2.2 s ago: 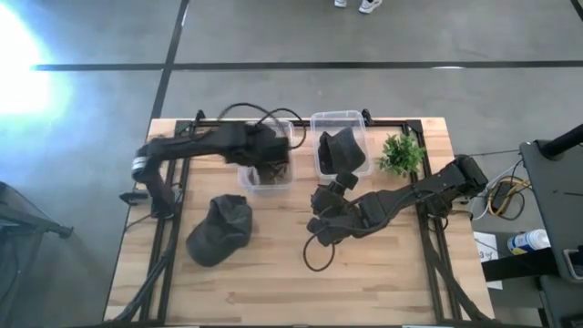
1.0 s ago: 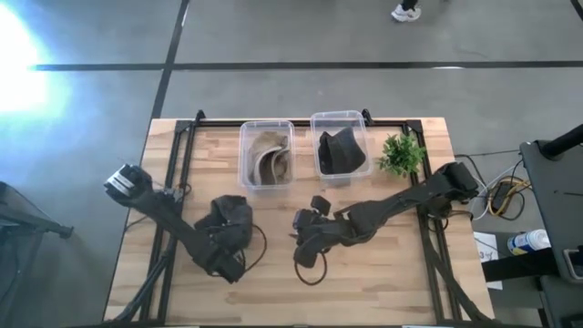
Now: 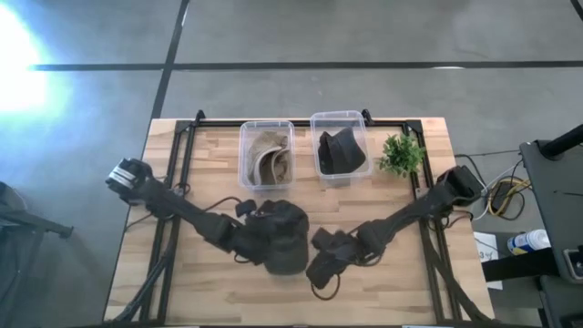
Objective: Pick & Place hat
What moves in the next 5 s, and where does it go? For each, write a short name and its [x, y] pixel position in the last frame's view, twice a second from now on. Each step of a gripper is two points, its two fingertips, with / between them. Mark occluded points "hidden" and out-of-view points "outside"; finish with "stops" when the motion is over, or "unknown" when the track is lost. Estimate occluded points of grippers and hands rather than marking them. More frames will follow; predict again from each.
dark gray baseball cap: [282, 237] [285, 252] [288, 256] [290, 259] [292, 261] [293, 261] [324, 224] [369, 130] [347, 132] [338, 146] [329, 141]
clear plastic bin: [340, 147] [340, 147] [340, 147] [340, 147] [340, 147] [340, 147] [340, 147] [340, 147] [339, 147] [336, 147] [326, 139]
black folded cap: [341, 152] [341, 152] [341, 152] [341, 152] [341, 152] [341, 152] [341, 152] [341, 152] [340, 153] [334, 152] [324, 145]
robot's left gripper: [273, 222]/[276, 230] [271, 251]/[275, 256] [290, 250]/[294, 256] [273, 251]/[277, 258] [278, 266]/[282, 273] [288, 269]/[290, 276] [281, 248]/[283, 256] [268, 214]/[271, 222] [271, 216]/[274, 223] [270, 213]/[274, 220] [269, 211]/[273, 218]
robot's right gripper: [312, 267]/[317, 260] [314, 286]/[320, 284] [316, 285]/[322, 284] [318, 302]/[325, 300] [306, 281]/[312, 280] [293, 265]/[296, 264] [327, 234]/[327, 234] [373, 138]/[373, 138] [352, 139]/[352, 139] [335, 148]/[335, 148] [321, 147]/[326, 146]

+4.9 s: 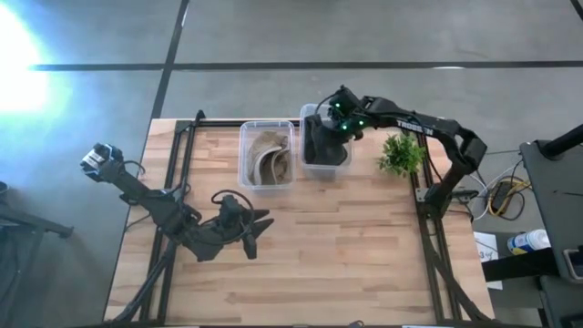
robot's left gripper: [269, 211]/[273, 218] [268, 209]/[272, 216] [284, 196]/[285, 203] [282, 170]/[283, 176] [255, 178]/[252, 184] [226, 181]/[222, 188] [233, 198]/[230, 203] [227, 206]/[223, 212] stops
robot's right gripper: [322, 145]/[325, 145] [333, 137]/[341, 135] [367, 166]/[368, 157] [397, 180]/[395, 170] [389, 188]/[385, 178] [378, 198]/[375, 188] [368, 206]/[367, 197] [370, 202]/[368, 193] stops

